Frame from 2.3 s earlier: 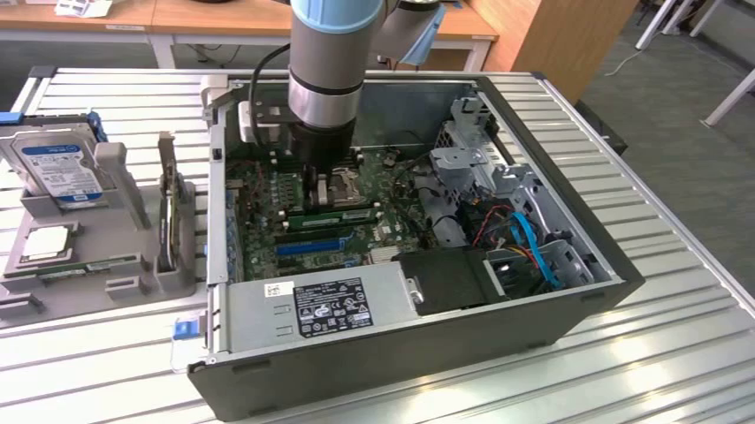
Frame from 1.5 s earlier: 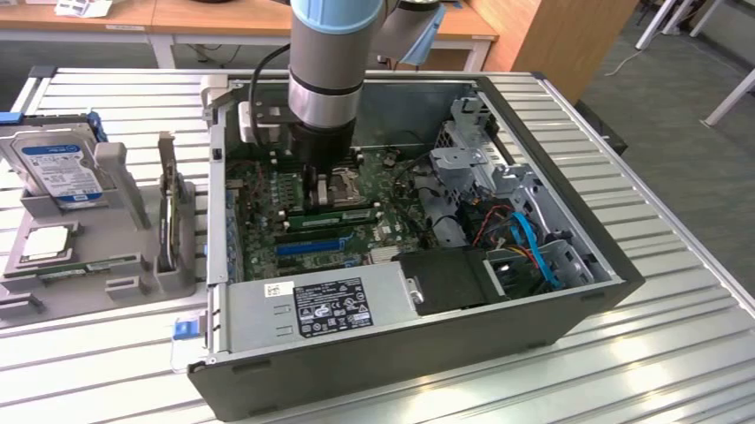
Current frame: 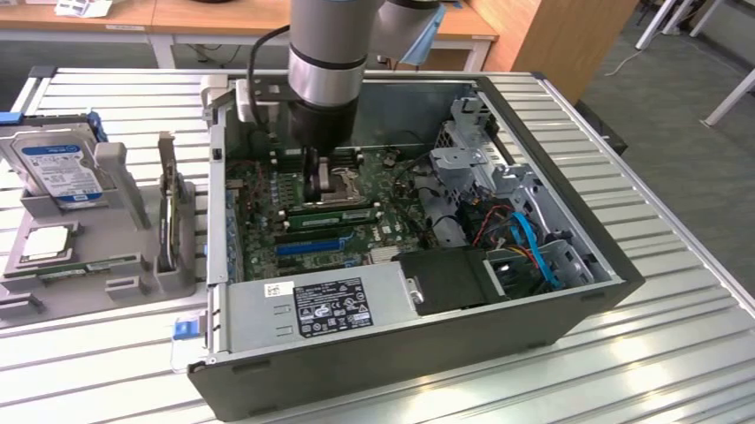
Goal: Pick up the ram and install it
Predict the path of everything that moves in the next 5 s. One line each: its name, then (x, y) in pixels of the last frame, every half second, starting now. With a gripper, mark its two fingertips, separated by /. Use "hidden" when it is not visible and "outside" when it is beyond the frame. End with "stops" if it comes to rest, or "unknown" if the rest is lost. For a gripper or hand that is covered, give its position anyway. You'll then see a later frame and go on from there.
gripper: (311, 200)/(311, 200) (311, 196)/(311, 196) (312, 191)/(312, 191) (312, 186)/(312, 186) (312, 181)/(312, 181) (312, 177)/(312, 177) (312, 173)/(313, 173) (313, 172)/(313, 172) (316, 171)/(316, 171) (328, 171)/(328, 171) (340, 170)/(340, 170)

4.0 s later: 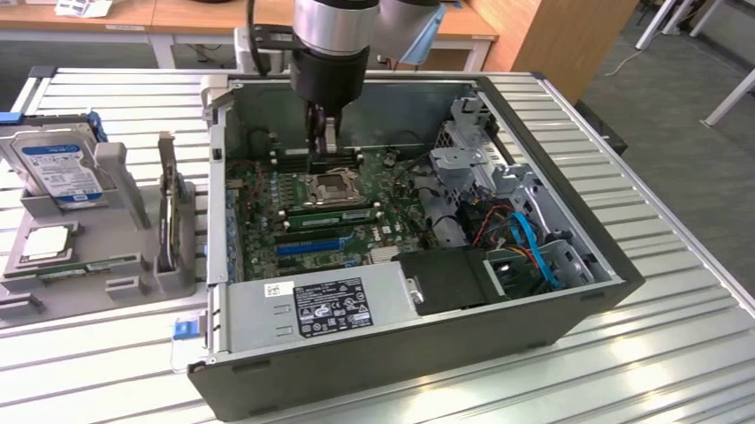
gripper: (316, 171)/(316, 171) (328, 171)/(328, 171) (340, 170)/(340, 170) (346, 169)/(346, 169) (346, 169)/(347, 169) (347, 164)/(347, 164) stops

